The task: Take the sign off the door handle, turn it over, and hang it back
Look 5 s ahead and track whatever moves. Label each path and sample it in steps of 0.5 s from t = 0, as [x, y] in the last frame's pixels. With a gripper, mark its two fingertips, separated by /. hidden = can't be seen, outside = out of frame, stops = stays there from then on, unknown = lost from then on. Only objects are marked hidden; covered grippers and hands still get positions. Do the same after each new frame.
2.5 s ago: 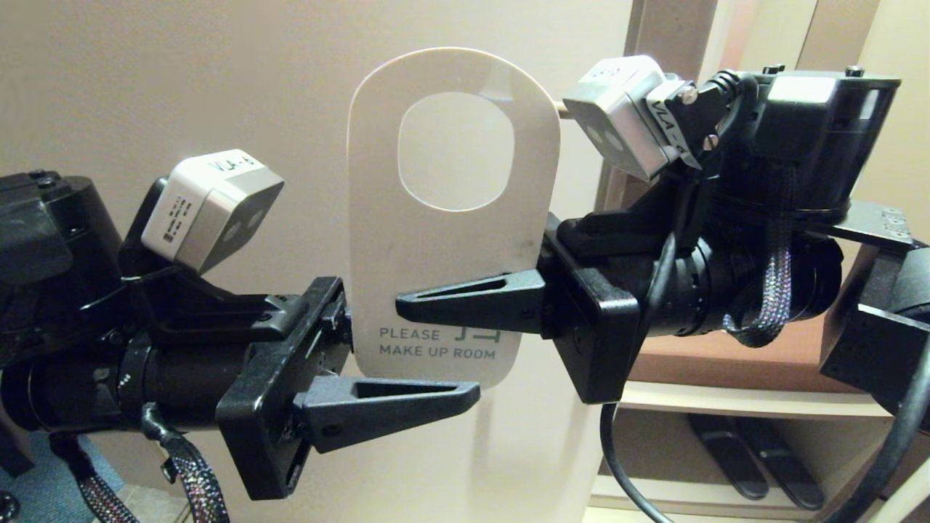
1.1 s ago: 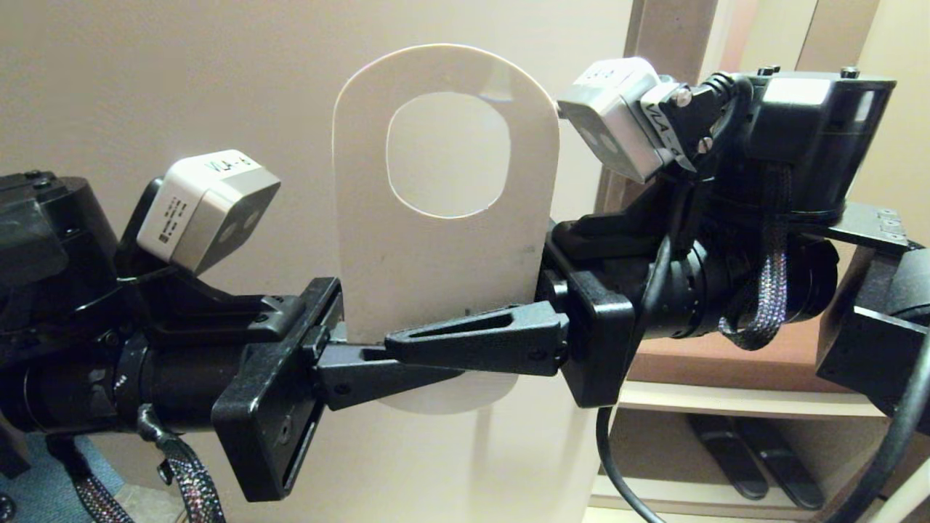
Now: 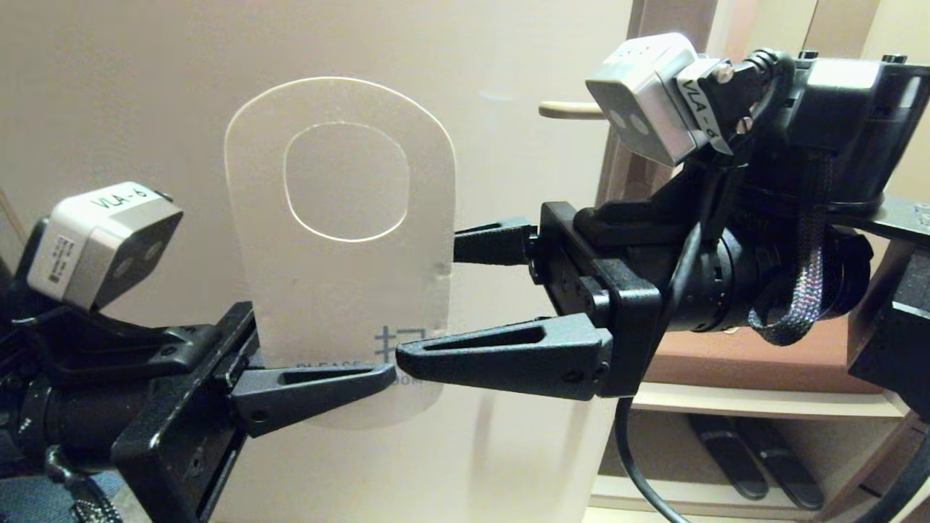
white door hanger sign: [349, 257] [270, 239] [225, 251] [193, 276] [151, 342] [109, 408] [81, 453] [84, 451] [73, 401] [79, 344] [115, 288]
robot's left gripper: [392, 370]/[392, 374] [337, 342]/[337, 345] [309, 359]/[308, 362] [288, 386]/[287, 390] [254, 420]/[253, 425] [215, 488]/[214, 494] [200, 522]/outside [201, 515]/[199, 521] [187, 494]/[186, 500] [183, 445]/[183, 449] [205, 375]/[206, 378]
robot's right gripper: [387, 346]/[414, 240] [439, 294]/[475, 223] [485, 235]/[549, 204] [571, 236]/[605, 224] [684, 250]/[685, 250] [835, 318]/[837, 318] [923, 403]/[925, 404] [920, 477]/[922, 476] outside outside outside

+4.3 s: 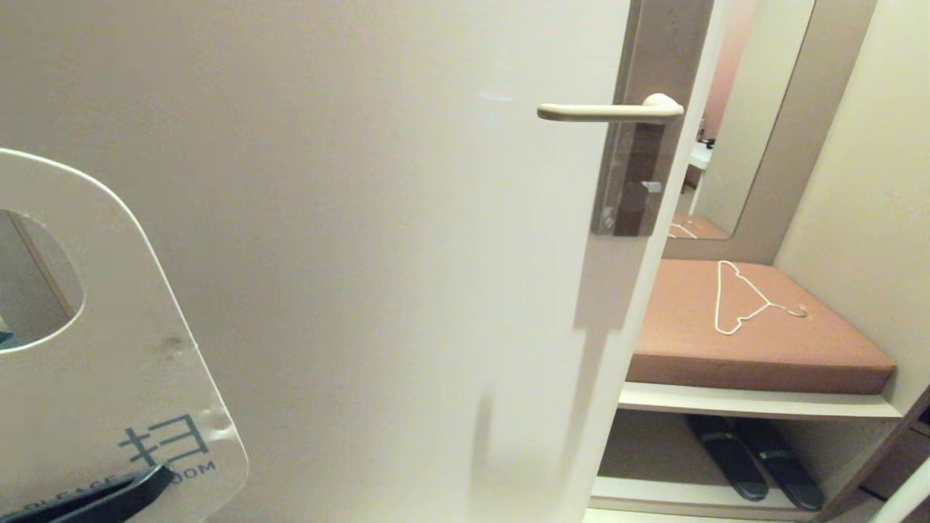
white door hanger sign: [70, 363] [89, 322] [149, 245] [213, 164] [276, 84] [323, 104] [361, 107] [395, 101] [424, 100] [448, 108] [464, 122]
robot's left gripper: [182, 456]/[182, 461] [195, 416]/[195, 420] [225, 313]/[225, 316] [280, 178]/[281, 179] [331, 184]/[332, 185] [366, 207]/[367, 209] [396, 194]/[397, 196] [425, 208]/[426, 210] [440, 171]/[442, 172] [454, 184]/[455, 184] [468, 189]/[470, 189]

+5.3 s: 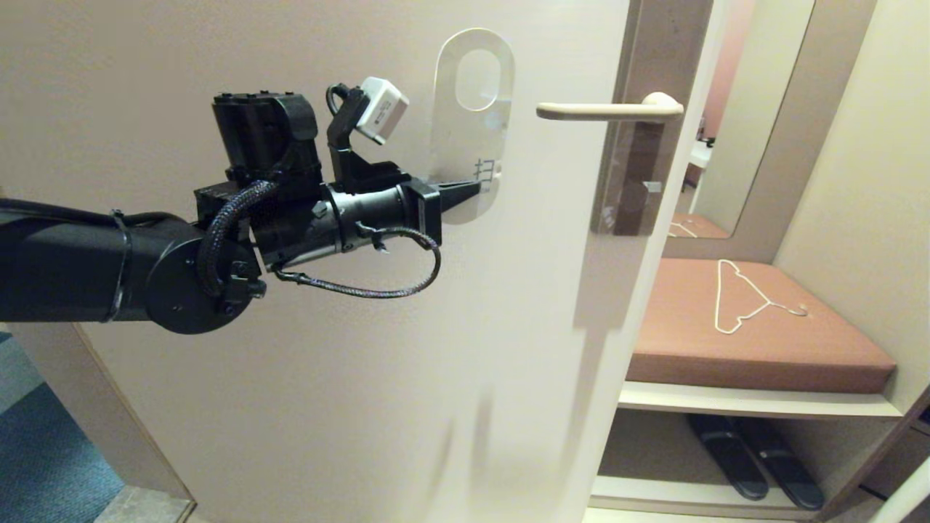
white door hanger sign: [471, 126] [492, 128] [505, 133] [516, 137] [540, 148] [539, 145] [529, 136] [520, 129] [526, 147] [535, 164] [538, 169]
robot's left gripper: [475, 190]/[476, 190] [492, 188]/[494, 189] [510, 197]/[511, 198] [527, 198]/[529, 199] [535, 205]/[537, 206] [531, 203]/[534, 204] [521, 192]/[523, 193] [512, 180]/[515, 181] [517, 203]/[520, 204] [523, 211]/[526, 212] [516, 211]/[518, 212]

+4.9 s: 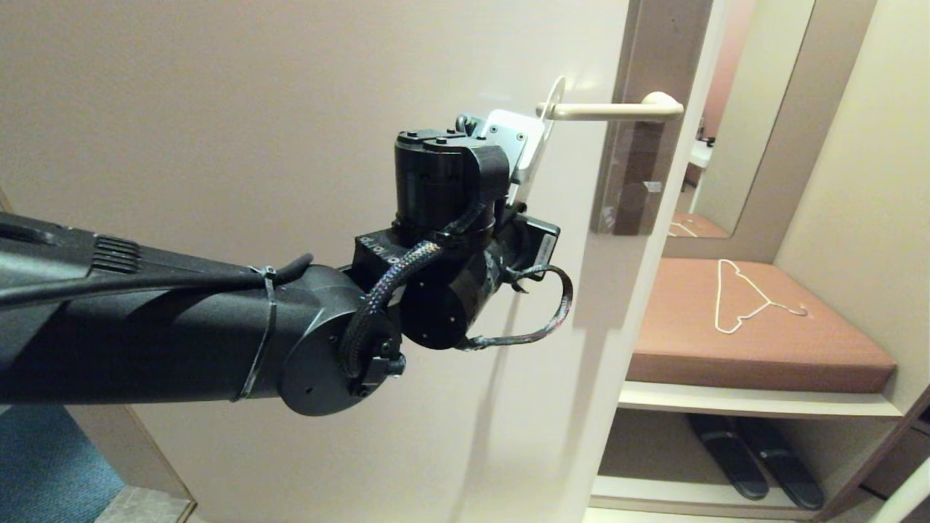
white door hanger sign: [535, 167] [546, 173] [562, 157] [576, 172] [581, 177] [575, 177] [560, 177] stops
robot's left gripper: [517, 209]/[519, 209] [524, 213]/[526, 214] [539, 200]/[541, 200] [547, 212]/[550, 213] [552, 218]/[555, 219] [554, 224]/[557, 225] [545, 219]/[570, 228] [530, 209]/[593, 229] [530, 202]/[611, 227] [516, 189]/[606, 215] [503, 187]/[600, 216]

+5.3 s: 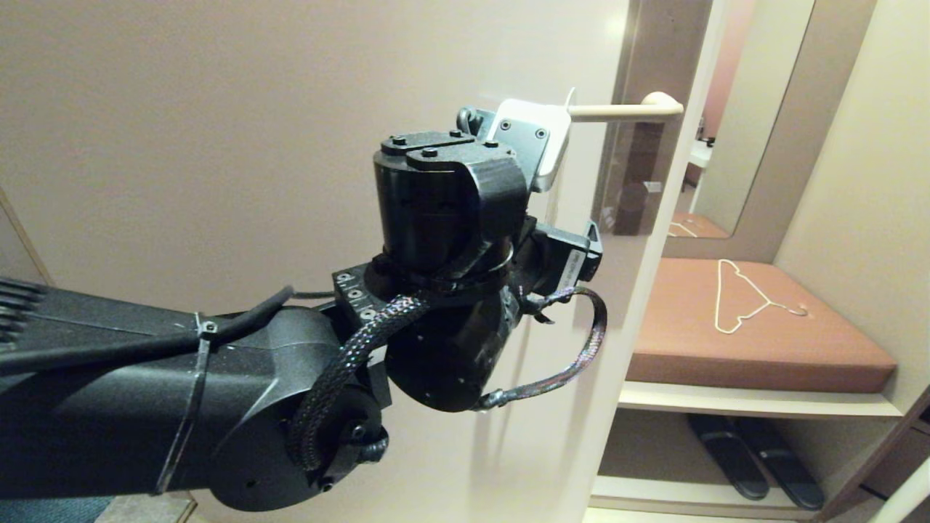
white door hanger sign: [557, 177] [557, 177] [559, 177] [561, 177] [564, 177] [570, 177] [574, 177] [578, 177] [588, 177] [600, 177] [603, 177]
robot's left gripper: [488, 197]/[588, 228] [481, 197]/[537, 213] [500, 201]/[502, 202] [521, 183]/[523, 183] [571, 201]/[574, 202] [574, 198]/[577, 199] [557, 189]/[559, 190] [562, 185]/[564, 186] [582, 194]/[583, 194] [590, 191]/[592, 192] [559, 178]/[561, 179]

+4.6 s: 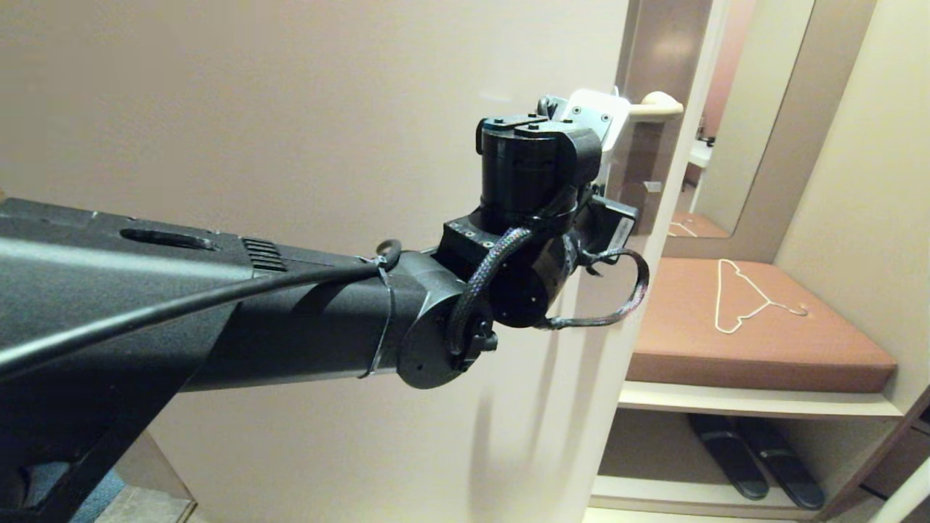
robot's left gripper: [588, 189]/[590, 190] [546, 179]/[547, 180] [460, 212]/[462, 213] [320, 238]/[322, 238] [181, 338]/[183, 339] [100, 436]/[103, 437] [49, 507]/[51, 508] outside outside stops

